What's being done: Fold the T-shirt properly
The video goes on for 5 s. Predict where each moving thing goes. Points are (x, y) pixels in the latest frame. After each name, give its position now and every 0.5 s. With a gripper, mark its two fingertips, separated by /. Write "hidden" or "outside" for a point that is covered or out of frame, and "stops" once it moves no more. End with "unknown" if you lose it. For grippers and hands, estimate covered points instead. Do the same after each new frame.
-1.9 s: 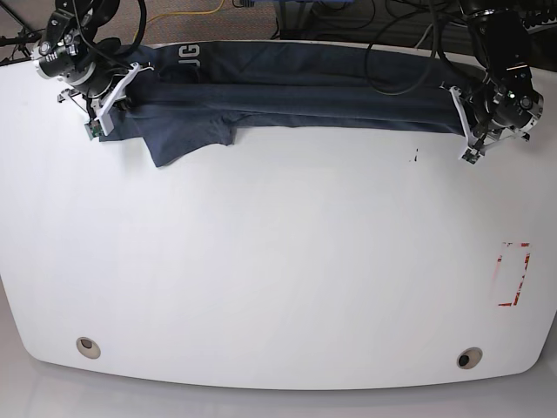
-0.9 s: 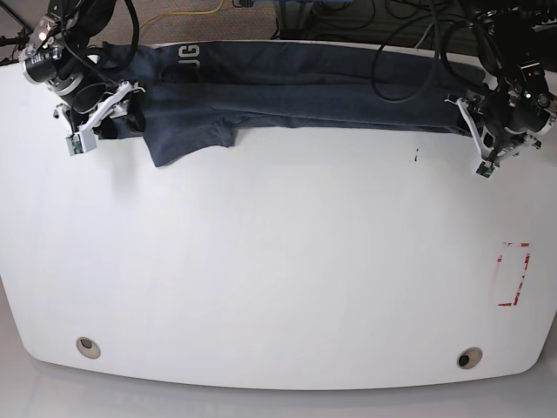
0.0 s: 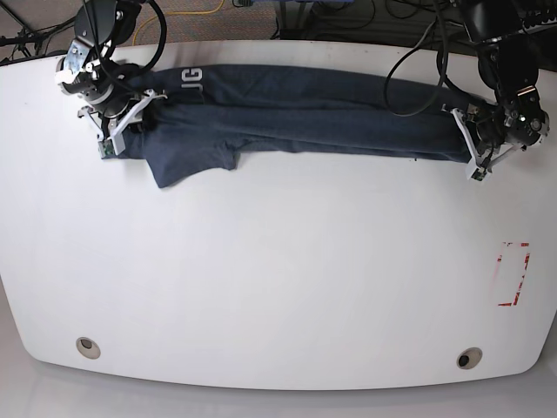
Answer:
navy T-shirt with white lettering: (282, 116) (280, 158) (278, 158) stops
robot's left gripper: (459, 139)/(455, 137) (449, 167)/(446, 166) (446, 169)/(443, 168) (446, 170)/(443, 168) (446, 170)/(443, 168) (446, 169)/(443, 168) (446, 169)/(443, 168) (443, 169)/(440, 168) (443, 169)/(440, 168) (439, 169)/(436, 167) (438, 169)/(435, 168)
robot's right gripper: (148, 129)/(141, 129) (140, 176)/(134, 177) (137, 206)/(102, 208) (171, 230)/(138, 233) (178, 226)/(147, 228) (158, 228)/(157, 229) (126, 212)/(125, 213) (119, 183)/(117, 184) (138, 169)/(101, 176) (157, 175)/(120, 182) (164, 159)/(155, 160)

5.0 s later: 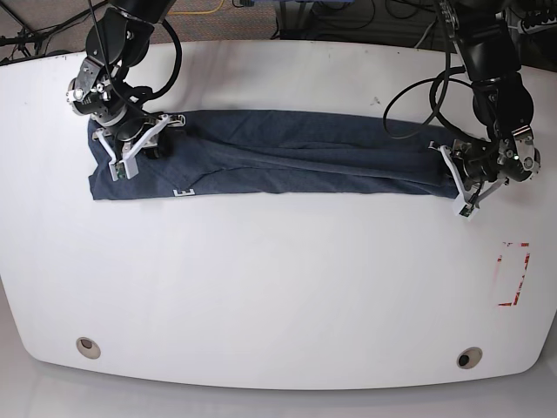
navy T-shirt with white lettering: (276, 154) (272, 152) (272, 152) (273, 152) (271, 152) (269, 152) (264, 159) (238, 161) (225, 159) (222, 159) (219, 160)
robot's left gripper: (438, 169)/(435, 168) (445, 168)/(432, 161) (489, 185)/(457, 177) (479, 165)/(453, 162) (452, 171)/(428, 166) (429, 164)/(427, 163) (417, 190)/(414, 188) (337, 192)/(333, 189) (295, 179)/(293, 176) (282, 174)/(279, 172) (269, 178)/(265, 174)

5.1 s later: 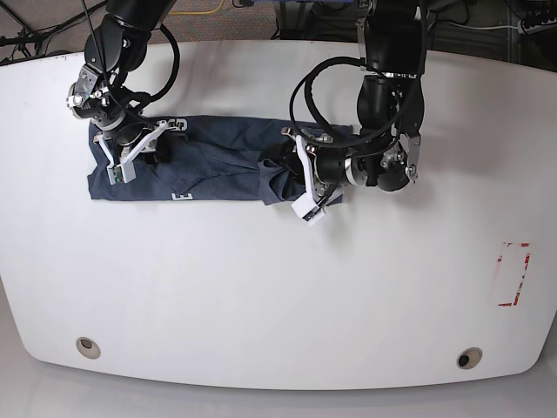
robot's left gripper: (271, 178)/(263, 171) (251, 200)/(231, 176) (236, 222)/(219, 194) (291, 196)/(287, 190) (296, 176)/(296, 176) (314, 172)/(313, 172) (321, 173)/(321, 173) (322, 173)/(321, 173) (322, 173)/(321, 172) (320, 170)/(319, 169) (313, 166)/(313, 165)
robot's right gripper: (164, 164)/(156, 165) (165, 165)/(156, 165) (165, 169)/(156, 170) (160, 176)/(151, 177) (160, 196)/(124, 198) (102, 200)/(73, 188) (92, 181)/(69, 166) (103, 173)/(81, 158) (140, 185)/(118, 172) (131, 168)/(129, 167) (112, 177)/(110, 177)

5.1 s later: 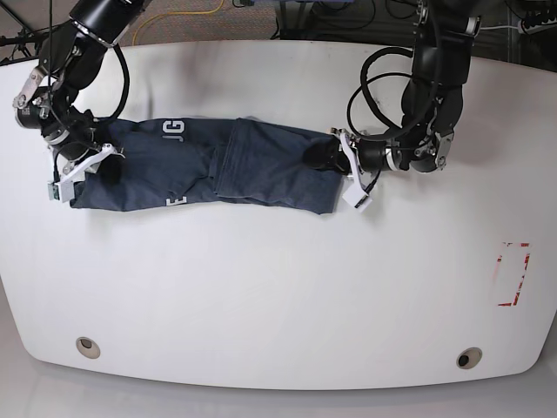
navy T-shirt with white lettering: (207, 165) (210, 172) (225, 172) (245, 173) (245, 176) (245, 171) (247, 171) (249, 175) (251, 179) stops
robot's left gripper: (311, 165)/(310, 164) (296, 160)/(295, 160) (275, 156)/(274, 156) (275, 157)/(274, 156) (275, 157)/(274, 156) (275, 157)/(274, 156) (276, 162)/(271, 158) (288, 183)/(275, 175) (348, 213)/(336, 209) (413, 240)/(400, 233) (321, 213)/(311, 202)
robot's right gripper: (113, 183)/(111, 182) (147, 197)/(145, 197) (201, 195)/(199, 195) (249, 188)/(246, 189) (269, 193)/(259, 197) (292, 198)/(258, 210) (290, 208)/(256, 222) (260, 210)/(227, 224) (254, 211)/(221, 224) (230, 212)/(205, 223) (198, 212)/(192, 214)

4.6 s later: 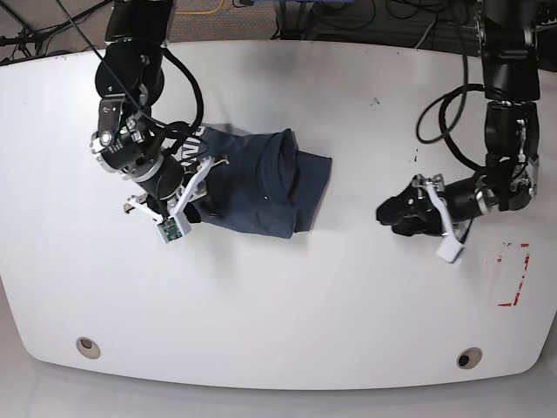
navy T-shirt with white lettering: (252, 181) (250, 181) (252, 176) (252, 182) (258, 180) (259, 178) (259, 178) (258, 179) (253, 184) (246, 191) (240, 205)
robot's left gripper: (399, 237)/(385, 228) (303, 200)/(295, 190) (264, 170)/(256, 160) (274, 192)/(266, 184) (282, 208)/(274, 200) (305, 233)/(297, 222) (378, 220)/(368, 211) (401, 195)/(390, 188) (397, 180)/(386, 174) (393, 177)/(383, 171) (388, 175)/(378, 169)
robot's right gripper: (217, 215)/(201, 222) (197, 211)/(191, 213) (201, 197)/(196, 199) (204, 175)/(198, 177) (240, 148)/(235, 150) (246, 164)/(218, 179) (249, 211)/(211, 228) (244, 220)/(218, 230) (239, 231)/(237, 232) (234, 236)/(232, 237) (234, 255)/(231, 257)

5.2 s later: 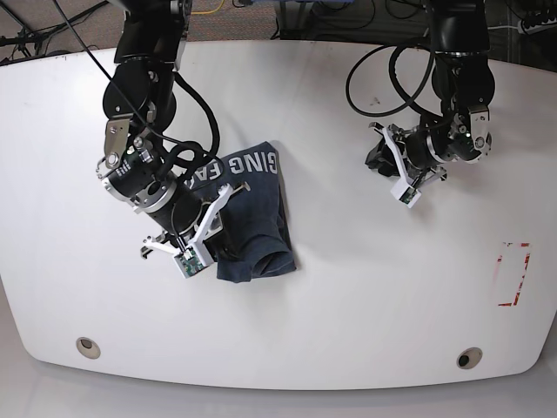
navy T-shirt with white lettering: (238, 213) (249, 229) (250, 227) (250, 226) (248, 225) (242, 216) (241, 212) (241, 207) (242, 202) (243, 208) (242, 208)
robot's left gripper: (378, 174)/(368, 167) (358, 175)/(348, 168) (316, 233)/(306, 226) (279, 236)/(270, 231) (276, 228)/(267, 224) (258, 206)/(250, 202) (264, 181)/(256, 175) (272, 176)/(263, 170) stops
robot's right gripper: (234, 262)/(231, 264) (244, 275)/(242, 277) (245, 265)/(242, 267) (239, 253)/(236, 255) (239, 253)/(237, 255) (241, 253)/(239, 255) (242, 267)/(239, 269) (239, 270)/(236, 271) (271, 255)/(269, 256) (265, 272)/(263, 273) (263, 265)/(245, 274)

